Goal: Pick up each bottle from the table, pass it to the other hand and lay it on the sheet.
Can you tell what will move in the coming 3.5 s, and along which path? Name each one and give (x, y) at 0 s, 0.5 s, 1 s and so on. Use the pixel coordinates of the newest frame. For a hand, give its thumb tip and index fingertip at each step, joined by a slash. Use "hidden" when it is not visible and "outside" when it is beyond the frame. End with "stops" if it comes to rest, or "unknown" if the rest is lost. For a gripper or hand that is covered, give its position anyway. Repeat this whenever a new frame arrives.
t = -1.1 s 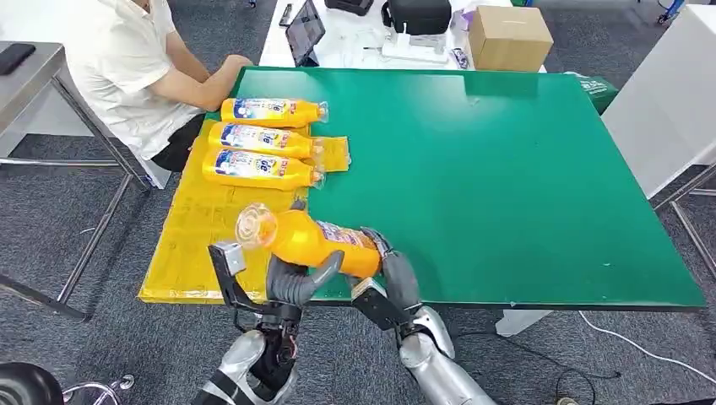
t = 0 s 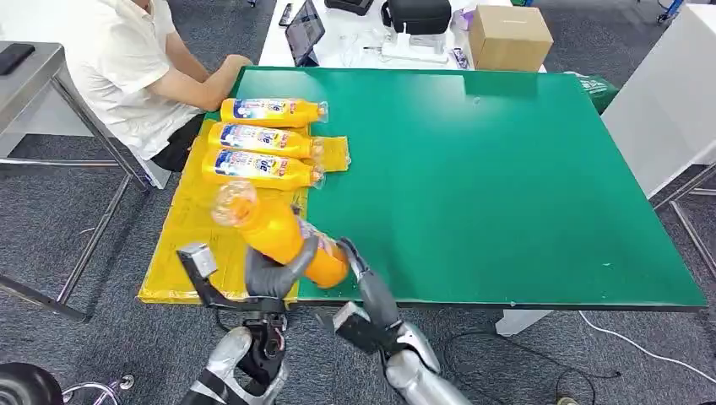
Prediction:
orange juice bottle: (284, 236) (222, 218) (235, 229) (249, 232) (263, 229) (276, 246) stops
left robot hand: (313, 238)/(266, 208) (253, 225)/(194, 200) (257, 242)/(249, 204) (270, 247)/(267, 211) (289, 254)/(291, 207) (316, 284)/(332, 220) (336, 264)/(328, 197) (349, 266)/(319, 199)
right robot hand: (319, 315)/(340, 242) (381, 317)/(421, 258) (383, 303)/(426, 245) (393, 290)/(417, 230) (405, 284)/(417, 225) (409, 285)/(422, 224) (416, 288)/(432, 227) (429, 305)/(451, 228)

